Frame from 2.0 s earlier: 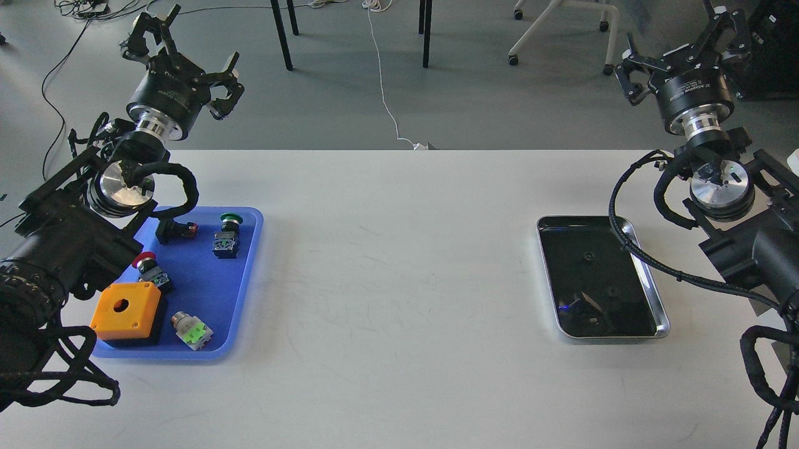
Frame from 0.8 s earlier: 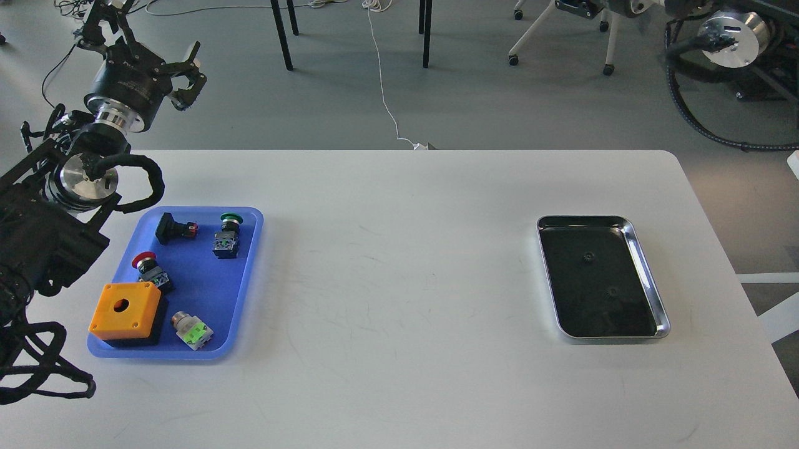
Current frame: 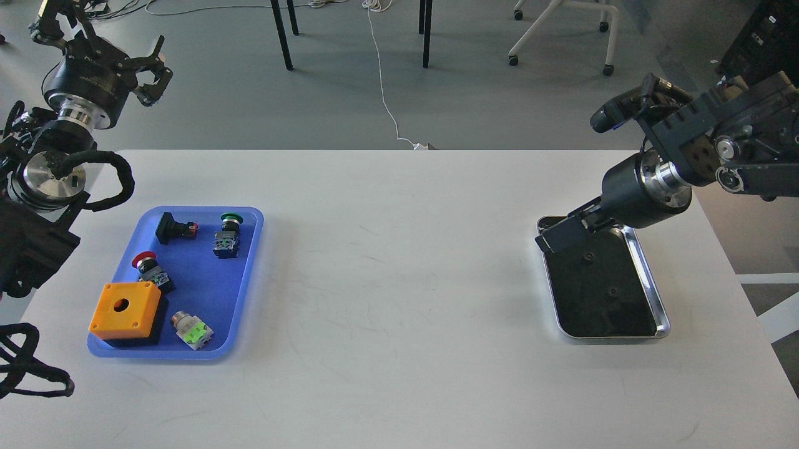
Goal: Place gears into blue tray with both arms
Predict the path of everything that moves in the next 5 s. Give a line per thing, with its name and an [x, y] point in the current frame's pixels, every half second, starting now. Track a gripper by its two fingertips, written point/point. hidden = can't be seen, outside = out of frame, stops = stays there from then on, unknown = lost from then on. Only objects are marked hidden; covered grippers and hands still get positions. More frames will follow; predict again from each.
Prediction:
small black gear: [613, 292] hidden hidden hidden [604, 297] [604, 292] [497, 248] [410, 262] [376, 275] [369, 275] [361, 276]
robot's left gripper: outside/[154, 37] outside/[154, 43] outside/[149, 42] outside/[148, 41] outside/[137, 39] outside/[130, 42] outside/[119, 38] outside/[111, 42] [52, 0]/[118, 45] outside/[112, 42] outside/[116, 32]
robot's right gripper: [546, 248]/[587, 224] [604, 303]/[635, 275] [604, 297]/[625, 277] [595, 300]/[611, 285] [601, 300]/[610, 292] [609, 293]/[614, 288] [506, 240]/[511, 236] [387, 275]/[392, 270] [379, 279]/[385, 273] [371, 286]/[396, 259] [358, 122]/[393, 120]

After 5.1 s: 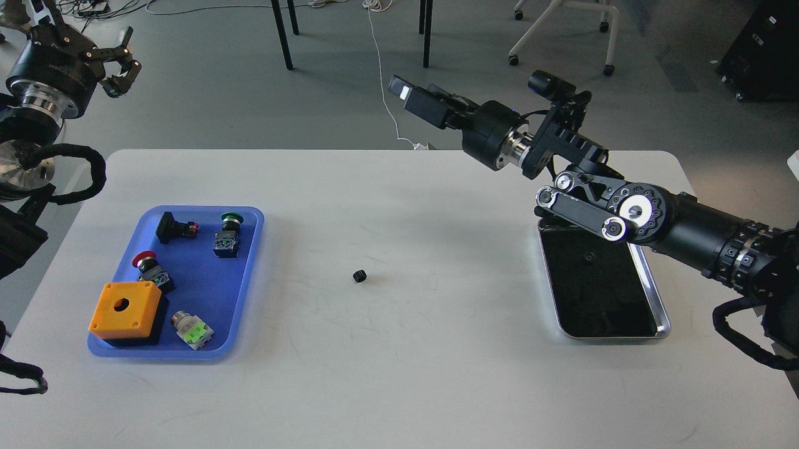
small black gear: [360, 276] [345, 283] [345, 283] hidden [345, 283] [346, 282] [332, 256] [211, 252] [212, 275] [226, 285] [227, 285]
robot's left gripper: outside/[127, 24] outside/[255, 32] [394, 163]/[365, 165] [380, 275]/[362, 247] [360, 289]/[348, 271] [349, 281]/[344, 274] [332, 255]/[330, 253] [216, 251]/[213, 247] [215, 278]/[195, 255] [217, 184]/[180, 179] outside/[134, 37]
robot's right gripper: [408, 74]/[439, 84] [642, 5]/[638, 52] [769, 32]/[722, 85] [796, 90]/[739, 135] [796, 89]/[738, 134] [796, 85]/[737, 129] [798, 78]/[738, 123] [792, 79]/[732, 124] outside/[739, 121] outside/[751, 92] outside/[678, 24]

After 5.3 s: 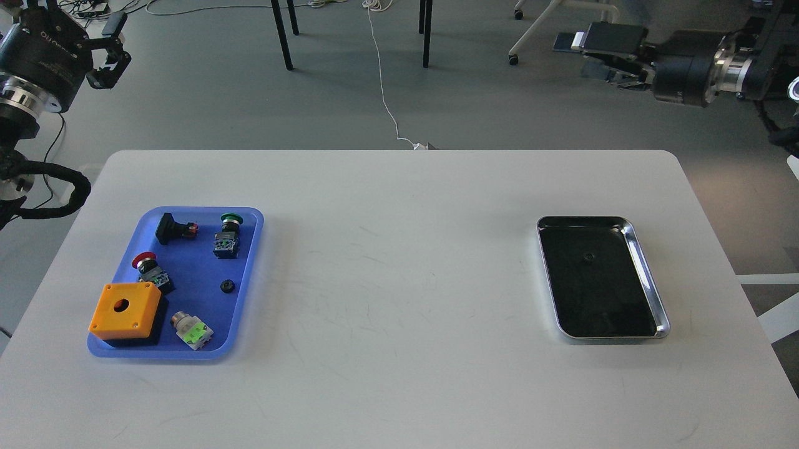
small black gear: [589, 257] [589, 257] hidden hidden hidden hidden [553, 220] [385, 254] [366, 276] [385, 273] [385, 277]
robot's left gripper: outside/[116, 16] outside/[116, 31] outside/[117, 28] outside/[117, 29] outside/[114, 29] outside/[112, 26] outside/[105, 24] outside/[102, 25] stops
robot's right gripper: [544, 58]/[573, 77] [563, 203]/[600, 181] [577, 257]/[608, 239] [570, 260]/[595, 245] [573, 263]/[589, 253] [581, 262]/[590, 256] [559, 223]/[565, 218] [388, 257]/[391, 250] [368, 279]/[372, 273] [382, 281]/[393, 266] [375, 283]/[396, 255]

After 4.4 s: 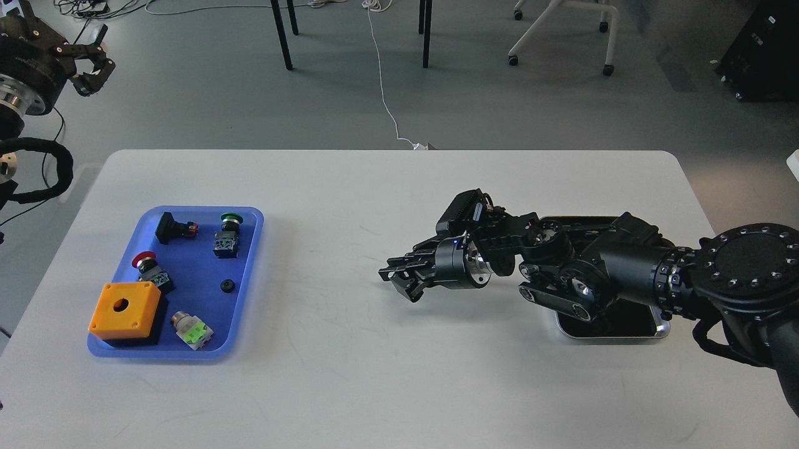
small black gear: [385, 273] [385, 276] [385, 278] [383, 278] [383, 278] hidden hidden [383, 278] [385, 279] [342, 243] [257, 236]
robot's left gripper: outside/[96, 26] outside/[97, 24] outside/[99, 15] outside [415, 67]/[382, 82] [449, 246]/[426, 211] [408, 277]/[393, 250] [399, 287]/[388, 267] [391, 282]/[386, 274] [381, 261]/[378, 256] [231, 222]/[226, 217]
robot's right gripper: [383, 278]/[391, 268] [378, 285]/[397, 259] [321, 149]/[358, 140] [542, 4]/[553, 44] [751, 37]/[702, 88] [789, 79]/[721, 116] [788, 83]/[720, 119] [781, 83]/[715, 119] [783, 80]/[716, 116] [798, 71]/[727, 106] outside/[751, 100]

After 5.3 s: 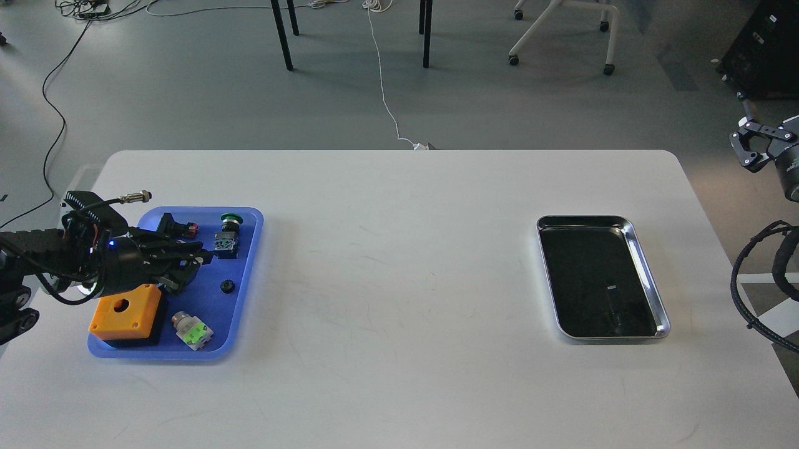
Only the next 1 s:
robot's left gripper: [210, 254]/[204, 249] [214, 271]/[187, 251] [205, 164]/[165, 156]

